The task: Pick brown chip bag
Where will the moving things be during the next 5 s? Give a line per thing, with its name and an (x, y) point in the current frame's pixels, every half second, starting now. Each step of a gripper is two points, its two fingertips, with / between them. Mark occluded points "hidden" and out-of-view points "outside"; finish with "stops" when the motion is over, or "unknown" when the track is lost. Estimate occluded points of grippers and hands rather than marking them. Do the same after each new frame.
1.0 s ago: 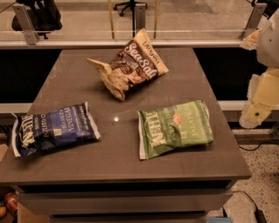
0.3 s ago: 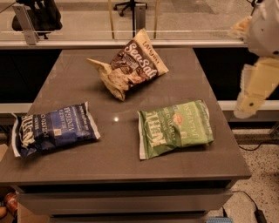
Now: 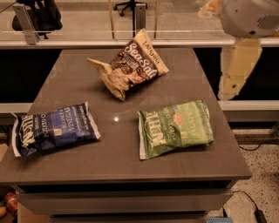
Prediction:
robot gripper with yellow fingers: (226, 98)/(201, 14) (203, 83)/(166, 4) (181, 73)/(138, 3) (163, 70)/(117, 6) (150, 67)/(104, 6) (142, 68)/(101, 12) (138, 71)/(100, 18) (135, 76)/(99, 24) (132, 80)/(98, 30) (130, 88)/(96, 41) (128, 93)/(97, 51)

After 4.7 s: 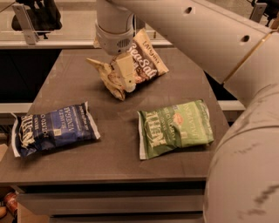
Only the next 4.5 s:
brown chip bag: (130, 68) (130, 68) (130, 68) (129, 67) (128, 67) (124, 63) (122, 58) (119, 50) (116, 38) (113, 27)
robot gripper with yellow fingers: (130, 91)/(96, 44) (127, 95)/(98, 54) (125, 95)/(102, 60) (122, 91)/(107, 65) (121, 84)/(112, 70) (119, 77)/(113, 67) (118, 67)/(112, 58) (116, 56)/(109, 47) (114, 43)/(107, 33) (111, 30)/(104, 21)

